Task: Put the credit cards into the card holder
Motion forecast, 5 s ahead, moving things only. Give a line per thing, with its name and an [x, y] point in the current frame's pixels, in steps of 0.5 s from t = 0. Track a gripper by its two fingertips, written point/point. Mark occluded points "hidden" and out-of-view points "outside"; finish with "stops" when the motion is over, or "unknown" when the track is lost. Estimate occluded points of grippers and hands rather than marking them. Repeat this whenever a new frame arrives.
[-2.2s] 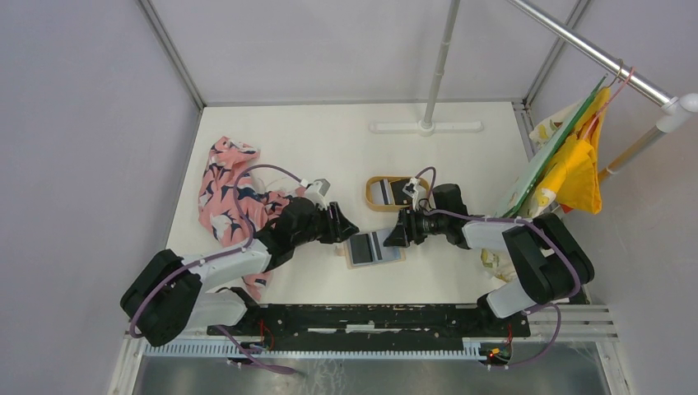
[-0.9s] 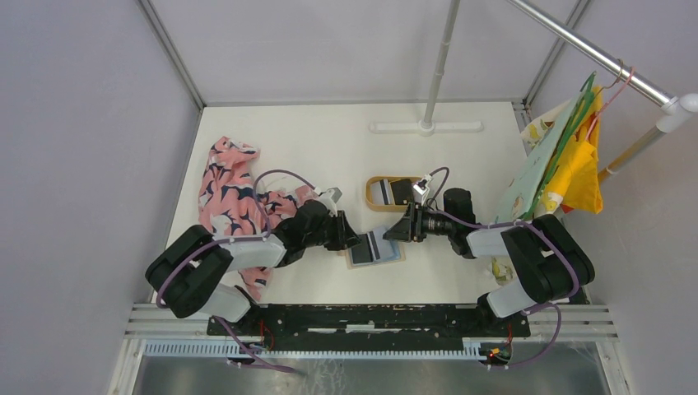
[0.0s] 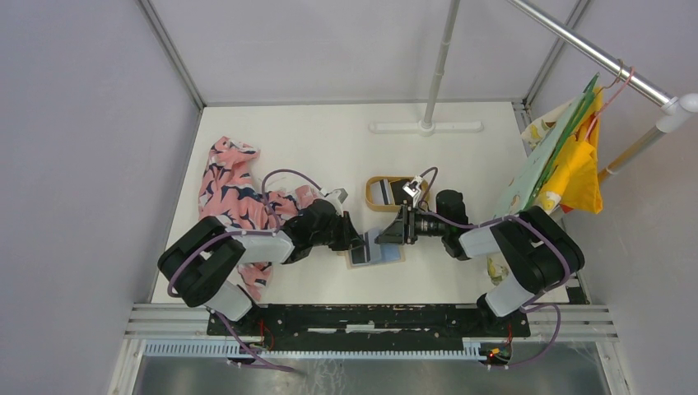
robot's left gripper: [364, 242]/[364, 242] [364, 242]/[364, 242] [370, 243]/[370, 243] [371, 243]/[371, 243] [357, 239]/[357, 239] [335, 223]/[338, 223] [328, 216]/[353, 217] [329, 221]/[354, 223] stops
robot's right gripper: [375, 240]/[379, 239] [372, 241]/[375, 238] [374, 240]/[377, 238] [373, 241]/[377, 239] [364, 248]/[368, 245] [357, 245]/[360, 238] [380, 209]/[386, 185] [402, 192]/[415, 180] [401, 197]/[414, 190] [409, 188]/[410, 187] [409, 189]/[414, 187]

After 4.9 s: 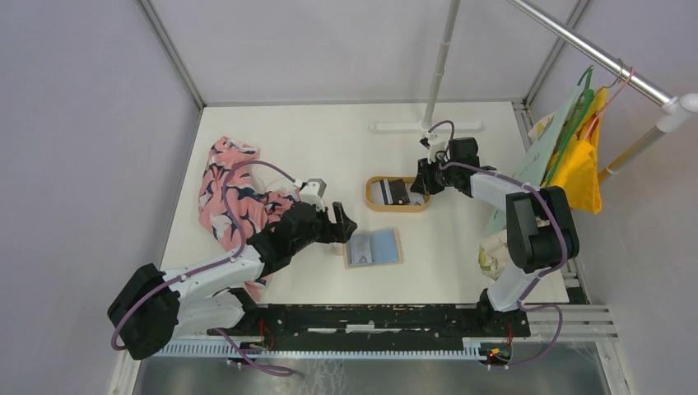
robot's left gripper: [332, 222]/[355, 224] [335, 223]/[356, 226] [336, 224]/[357, 227] [337, 225]/[358, 228] [338, 225]/[358, 228] [338, 225]/[358, 228] [342, 223]/[362, 226] [357, 216]/[373, 217] [373, 186]/[380, 183] [384, 176]/[388, 173] [387, 175]/[391, 173]
robot's right gripper: [411, 189]/[415, 187] [402, 195]/[409, 192] [398, 195]/[401, 194] [394, 197]/[398, 197] [400, 193]/[400, 193] [412, 182]/[412, 182] stops

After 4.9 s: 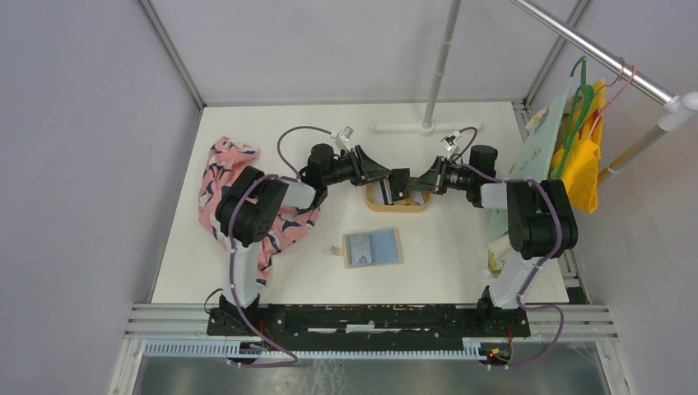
black credit card: [399, 184] [399, 185] [399, 186] [399, 187] [397, 185] [379, 197] [374, 217] [375, 228] [377, 233] [381, 243] [381, 245]
robot's left gripper: [387, 175]/[391, 173] [393, 176]/[397, 173] [397, 177]/[400, 175] [399, 179]/[399, 179] [398, 176]/[398, 176] [375, 186]/[375, 186] [369, 213]/[369, 213] [372, 220]/[372, 220] [348, 213]/[362, 221] [327, 236]/[343, 237] [331, 245]/[344, 245]
robot's right gripper: [409, 186]/[409, 186] [408, 185]/[408, 185] [407, 186]/[407, 186] [408, 190]/[408, 190] [406, 184]/[412, 181] [395, 210]/[398, 188] [383, 235]/[381, 210] [380, 217]/[379, 213] [380, 218]/[380, 218] [384, 232]/[384, 232] [384, 234]/[384, 234]

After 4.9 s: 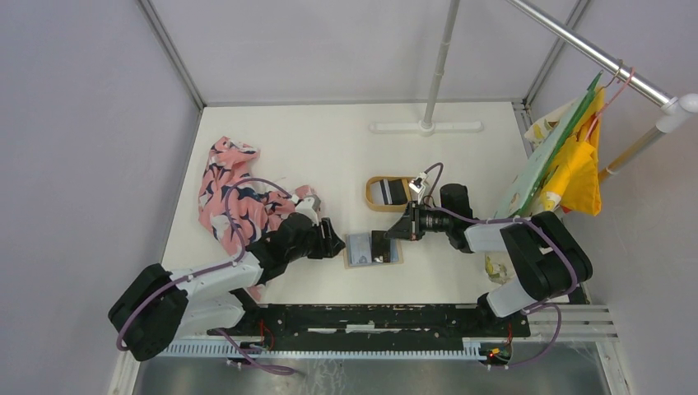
robot's left gripper: [330, 244]/[343, 244] [333, 248]/[346, 249] [336, 247]/[350, 248] [341, 247]/[349, 248] [343, 246]/[350, 246] [344, 246]/[350, 246] [344, 246]/[350, 246] [343, 235]/[354, 236] [385, 245]/[385, 245] [393, 252]/[393, 252] [382, 252]/[386, 253]

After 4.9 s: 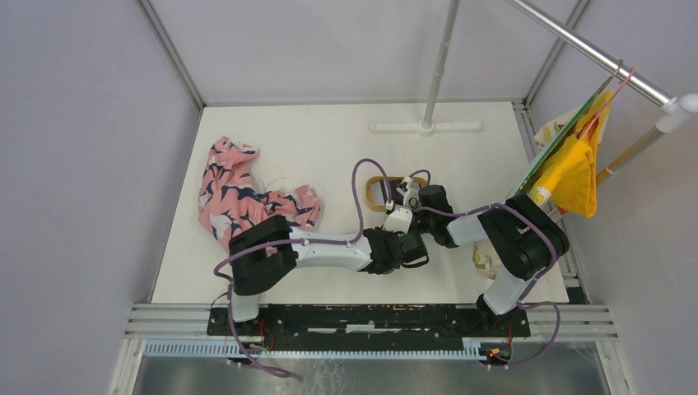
robot's left gripper: [385, 252]/[386, 253] [375, 247]/[388, 250] [369, 245]/[387, 249] [336, 238]/[363, 245] [321, 238]/[344, 240] [330, 242]/[340, 242] [337, 238]/[337, 238] [366, 226]/[366, 226] [404, 241]/[404, 241] [401, 240]/[418, 244] [358, 212]/[368, 214]
robot's right gripper: [376, 238]/[377, 238] [373, 238]/[377, 238] [372, 231]/[378, 229] [380, 230]/[381, 221] [391, 254]/[390, 249] [393, 244]/[392, 236] [405, 246]/[404, 238] [403, 243]/[404, 236] [401, 239]/[403, 234] [409, 230]/[412, 224] [404, 226]/[406, 219]

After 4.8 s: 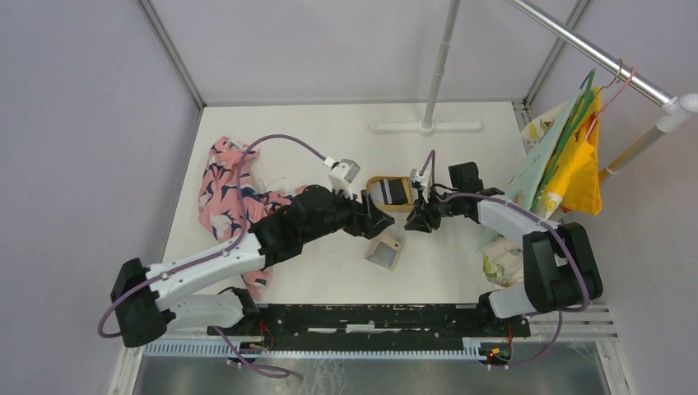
robot's left gripper: [375, 212]/[392, 218] [362, 238]/[371, 240] [372, 248]/[385, 252] [370, 245]/[388, 249] [377, 251]/[392, 249] [382, 254]/[389, 249] [385, 251]/[386, 251] [370, 238]/[370, 238] [354, 234]/[354, 234] [365, 255]/[375, 265] [364, 250]/[372, 255]
robot's right gripper: [405, 227]/[407, 220] [400, 229]/[401, 222] [393, 239]/[393, 236] [394, 242]/[395, 239] [395, 242]/[395, 239] [396, 242]/[396, 239] [395, 242]/[395, 239] [402, 235]/[402, 228] [408, 225]/[408, 218] [410, 222]/[411, 215] [402, 238]/[400, 224]

